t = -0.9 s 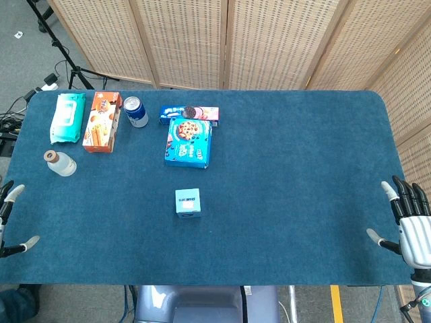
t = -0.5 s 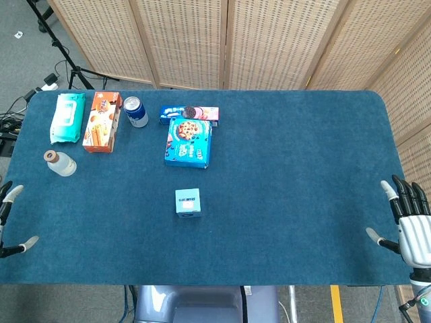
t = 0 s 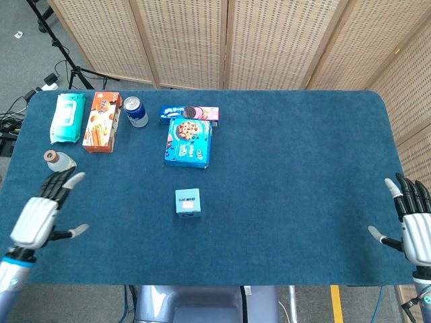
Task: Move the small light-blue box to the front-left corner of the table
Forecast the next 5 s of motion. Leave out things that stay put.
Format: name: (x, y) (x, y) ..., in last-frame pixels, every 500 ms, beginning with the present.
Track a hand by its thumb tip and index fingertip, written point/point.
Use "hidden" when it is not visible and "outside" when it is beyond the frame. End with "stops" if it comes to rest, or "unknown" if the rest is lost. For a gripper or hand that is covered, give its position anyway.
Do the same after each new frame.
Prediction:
small light-blue box: (188, 203) (188, 203) (188, 203) (188, 203) (163, 197) (124, 212) (110, 219) (109, 219) (108, 218) (102, 221) (99, 240)
left robot hand: (88, 225)/(85, 174) (149, 218)/(153, 169) (174, 219)/(180, 174) (186, 217)/(192, 184) (160, 210)/(167, 180) (119, 225)/(128, 197) (102, 236)/(113, 196) (94, 240)/(106, 195) (102, 234)/(109, 200) (100, 234)/(107, 205) (97, 251)/(108, 218)
right robot hand: (369, 227)/(386, 179) (373, 224)/(391, 177) (376, 223)/(396, 175) (378, 222)/(399, 174) (377, 223)/(397, 175) (371, 226)/(389, 178) (372, 225)/(391, 177) (374, 225)/(394, 177) (375, 224)/(395, 177) (373, 225)/(393, 176) (371, 225)/(390, 177)

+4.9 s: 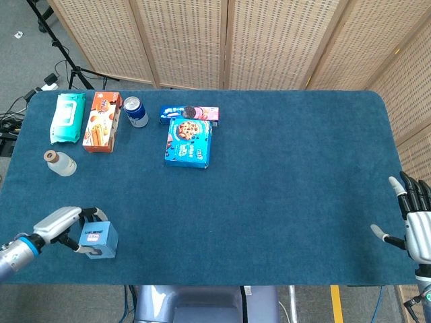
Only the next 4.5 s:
small light-blue box: (98, 240) (102, 243) (102, 232) (102, 226) (102, 222) (94, 218) (85, 235) (88, 225) stops
left robot hand: (96, 251)/(107, 220) (99, 250)/(114, 208) (89, 242)/(104, 196) (89, 244)/(102, 199) (93, 238)/(104, 204) (85, 230)/(95, 204) (75, 240)/(89, 217) (86, 232)/(99, 198) (77, 223)/(87, 176) (49, 209)/(29, 162)

